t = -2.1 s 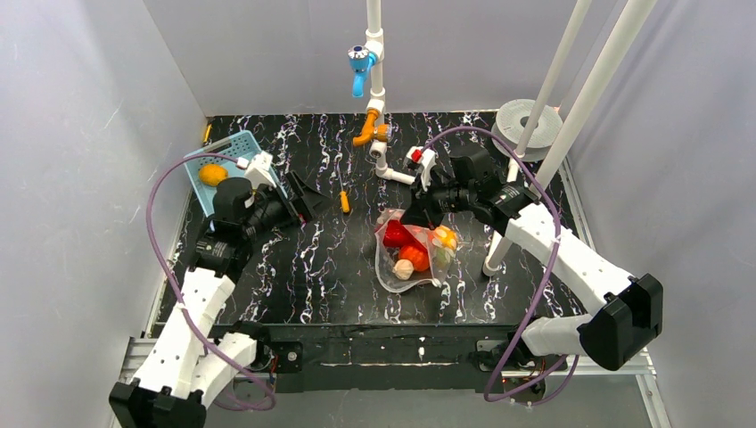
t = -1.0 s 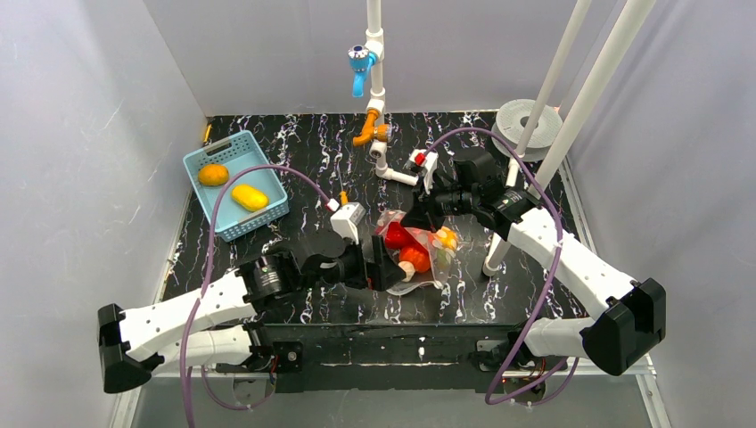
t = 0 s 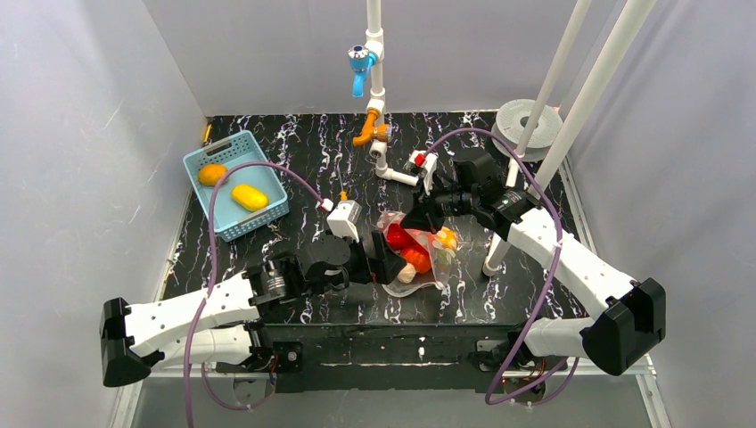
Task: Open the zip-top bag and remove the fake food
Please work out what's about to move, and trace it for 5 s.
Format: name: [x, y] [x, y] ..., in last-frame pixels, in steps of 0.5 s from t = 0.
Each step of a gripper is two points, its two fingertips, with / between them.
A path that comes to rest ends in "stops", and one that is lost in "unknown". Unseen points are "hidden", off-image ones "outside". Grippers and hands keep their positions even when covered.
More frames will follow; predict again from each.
clear dotted zip-top bag: [415, 253] [415, 253] [415, 253] [415, 253] [416, 252] [419, 249] [424, 246] [428, 242] [430, 239] [431, 238] [425, 242]
red-orange toy carrot: [411, 241] [411, 241] [411, 241] [411, 241] [414, 241] [417, 240] [421, 240] [424, 238] [426, 237] [426, 236] [419, 236]
orange toy pumpkin: [416, 260] [416, 260] [416, 260] [416, 259] [417, 259] [420, 259] [427, 257] [431, 253] [433, 250] [433, 248] [427, 253]
yellow toy bell pepper: [444, 240] [444, 240] [444, 240] [444, 240] [444, 240] [446, 240] [451, 237] [456, 233] stops
robot's left gripper: [375, 256]/[405, 262] [373, 256]/[404, 261] [377, 259]/[405, 264] [386, 255]/[413, 266] [396, 252]/[412, 258] [398, 261]/[415, 268] [392, 260]/[414, 267] [397, 256]/[417, 262] [399, 251]/[416, 255] stops

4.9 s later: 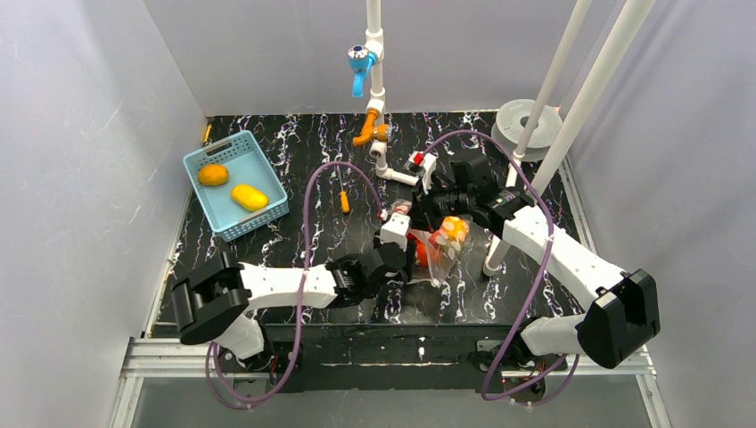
white toy garlic: hidden [400, 260] [396, 262] [374, 252] [351, 242] hidden hidden hidden hidden hidden hidden
dark red toy pepper: hidden [403, 234] [403, 234] [403, 234] [403, 234] [403, 234] [403, 234] [403, 237] [405, 243] [405, 248] [403, 252]
robot's left gripper: [402, 251]/[415, 257] [393, 259]/[405, 265] [389, 260]/[401, 266] [370, 252]/[381, 257] [333, 232]/[345, 235] [288, 204]/[301, 201] [257, 194]/[269, 189] [249, 194]/[268, 184] [251, 190]/[279, 176] [309, 209]/[331, 204] [331, 232]/[350, 230]
robot's right gripper: [401, 222]/[401, 222] [401, 222]/[401, 222] [401, 222]/[401, 222] [401, 222]/[401, 222] [401, 222]/[401, 222] [401, 222]/[401, 222] [401, 222]/[401, 222] [401, 222]/[401, 222] [403, 230]/[403, 230] [410, 235]/[410, 235] [414, 240]/[414, 240]

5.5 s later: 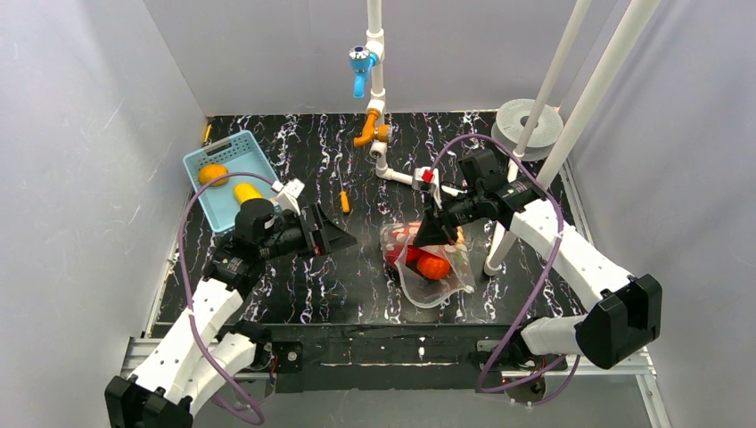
clear dotted zip-top bag: [425, 260] [421, 260] [417, 260] [413, 256] [408, 251] [408, 249] [410, 248] [411, 247] [406, 248] [401, 247] [397, 245]
red-orange toy carrot: [412, 252] [411, 251] [410, 251] [406, 247] [401, 242] [397, 242] [396, 243] [396, 245] [390, 246] stops
dark red toy pepper: [400, 255] [399, 255] [397, 254] [392, 249] [386, 242] [385, 241] hidden hidden hidden hidden hidden
orange toy pumpkin: [433, 266] [428, 267] [423, 268] [416, 266] [410, 262] [411, 261] [413, 260] [415, 259] [415, 259] [412, 257] [409, 256]
yellow toy bell pepper: [451, 235] [448, 236] [445, 236] [442, 238] [439, 241] [438, 240] [438, 238] [437, 235] [430, 234] [424, 231] [417, 228]
robot's left gripper: [338, 244]/[356, 242] [349, 257]/[368, 259] [370, 267]/[389, 274] [369, 267]/[391, 270] [372, 263]/[392, 263] [386, 266]/[406, 263] [392, 264]/[411, 260] [393, 269]/[415, 261] [396, 264]/[416, 260] [401, 265]/[422, 262] [384, 265]/[409, 257]
robot's right gripper: [414, 243]/[414, 243] [416, 243]/[416, 243] [398, 241]/[398, 241] [373, 224]/[373, 224] [372, 228]/[372, 228] stops

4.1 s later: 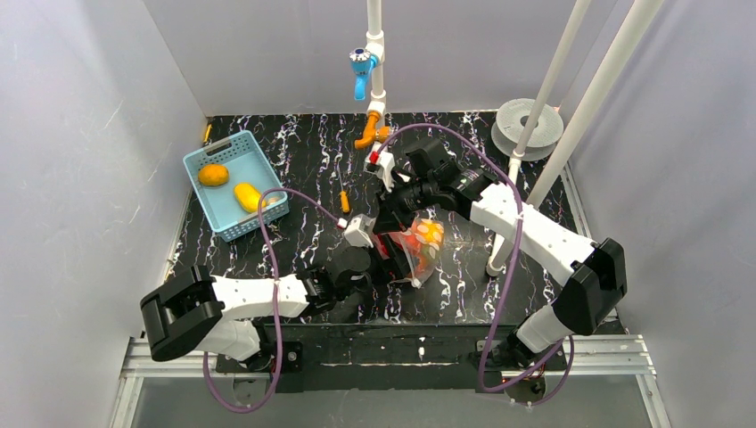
clear dotted zip-top bag: [405, 248] [400, 247] [396, 245] [389, 248] [389, 249] [390, 248] [389, 251] [388, 253] [386, 257] [391, 257] [396, 259]
dark red toy pepper: hidden hidden hidden [371, 245] [369, 244] hidden hidden hidden hidden [408, 239] [410, 244]
orange toy pumpkin: [415, 258] [412, 257] [409, 255] [397, 258] [396, 259] [396, 258] [392, 261] [388, 263] [380, 266] stops
yellow toy bell pepper: [429, 234] [422, 231] [416, 227] [415, 229] [415, 234] [415, 234] [416, 238] [415, 243] [415, 252] [415, 261] [420, 268]
robot's left gripper: [400, 264]/[419, 261] [396, 267]/[417, 262] [386, 262]/[412, 256] [361, 269]/[387, 263] [356, 258]/[379, 250] [368, 247]/[384, 240] [369, 240]/[378, 236] [371, 238]/[380, 235] [368, 244]/[383, 238] [371, 242]/[386, 239] [377, 248]/[393, 246]
robot's right gripper: [373, 230]/[373, 230] [374, 231]/[374, 231] [373, 231]/[373, 231] [371, 242]/[378, 228] [378, 242]/[379, 238] [376, 240]/[376, 240] stops

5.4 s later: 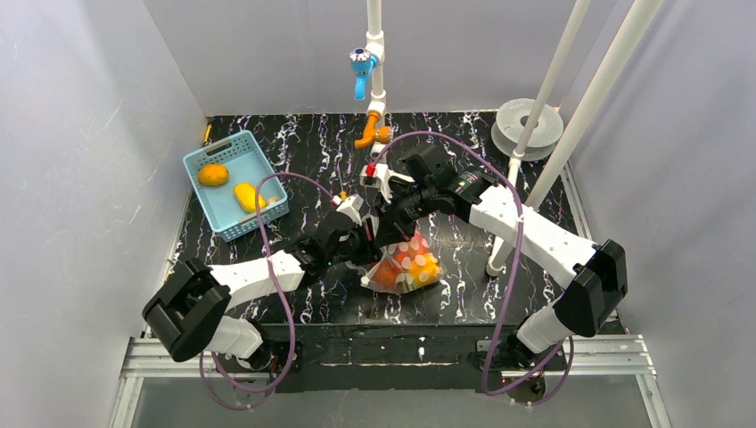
clear dotted zip-top bag: [398, 260] [396, 258] [394, 254] [392, 254] [391, 255] [390, 256] [385, 259] stops
red-orange toy carrot: [383, 247] [381, 248] [381, 247] [381, 246] [379, 245] [375, 242] [358, 228] [344, 222] [321, 205] [296, 189] [264, 179]
dark red toy pepper: [412, 245] [411, 246] [407, 246] [405, 248] [405, 251] [404, 254] [388, 249] [378, 246] stops
yellow toy bell pepper: [422, 270] [419, 269] [416, 271] [415, 275] [415, 279] [414, 282] stops
robot's left gripper: [386, 251]/[397, 250] [389, 249]/[393, 249] [383, 251]/[387, 251] [381, 255]/[384, 255] [383, 255]/[386, 255] [374, 249]/[378, 250] [357, 234]/[360, 234] [343, 226]/[347, 226] [321, 210]/[326, 210] [294, 190]/[299, 189] [261, 179]/[265, 177]
robot's right gripper: [374, 244]/[374, 244] [376, 243]/[376, 243] [386, 236]/[386, 236] [395, 216]/[395, 216] [398, 211]/[398, 211] [392, 220]/[392, 220] [388, 225]/[388, 225] stops

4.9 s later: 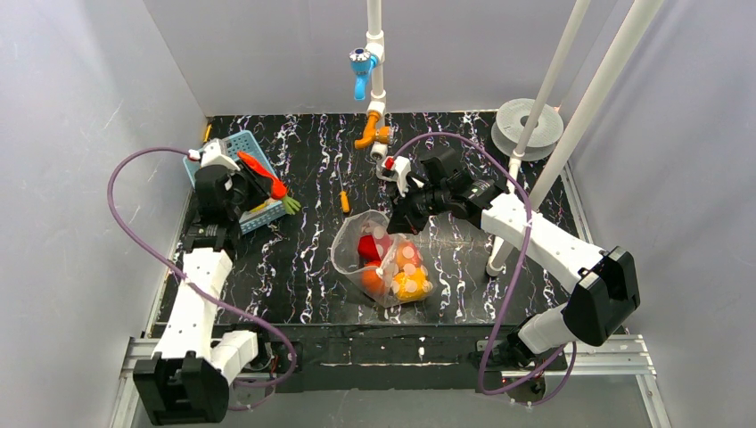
clear dotted zip-top bag: [382, 259] [382, 259] [382, 259] [382, 259] [383, 260] [384, 262] [385, 265] [388, 267] stops
red-orange toy carrot: [267, 181] [248, 170] [248, 176] [259, 174] stops
robot's left gripper: [264, 181]/[269, 179] [241, 169]/[245, 165] [241, 174]/[246, 168] [233, 182]/[251, 160] [246, 183]/[261, 161] [300, 203]/[319, 196] [320, 233]/[338, 232] [330, 247]/[349, 249] [342, 252]/[361, 256] [358, 259]/[379, 266] [365, 264]/[384, 270]
robot's right gripper: [388, 228]/[388, 228] [388, 229]/[388, 229] [388, 229]/[388, 229] [388, 229]/[388, 229] [389, 231]/[389, 231] [389, 234]/[389, 234] [389, 238]/[389, 238] [390, 241]/[390, 241] stops

